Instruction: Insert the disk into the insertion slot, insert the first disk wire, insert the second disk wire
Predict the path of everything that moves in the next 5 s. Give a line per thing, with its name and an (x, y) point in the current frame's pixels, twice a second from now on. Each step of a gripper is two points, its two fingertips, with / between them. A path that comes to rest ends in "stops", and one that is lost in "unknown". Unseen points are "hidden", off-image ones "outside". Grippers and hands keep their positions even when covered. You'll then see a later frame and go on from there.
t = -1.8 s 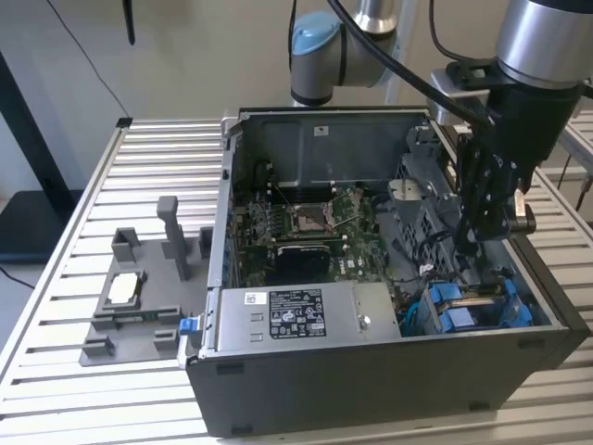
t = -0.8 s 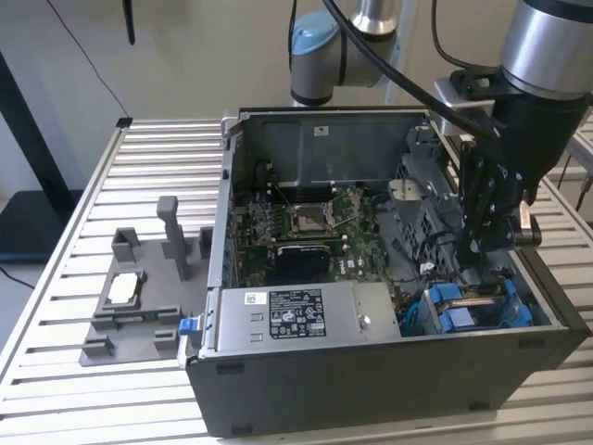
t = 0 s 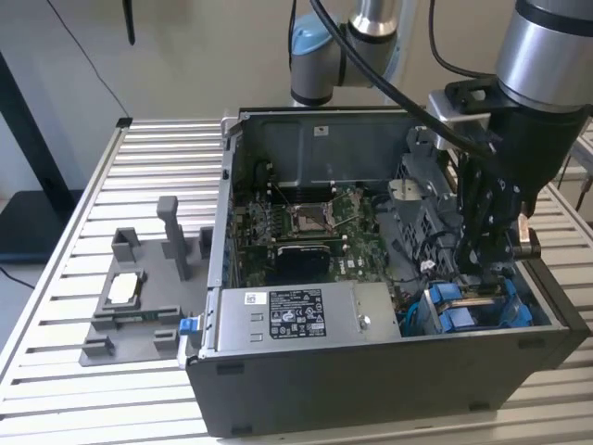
black robot gripper: (466, 285)/(462, 277) (466, 288)/(463, 280) (467, 291)/(463, 284) (467, 294)/(463, 287) (467, 297)/(463, 289) (467, 297)/(463, 290) (468, 299)/(465, 292) (469, 301)/(465, 293) stops

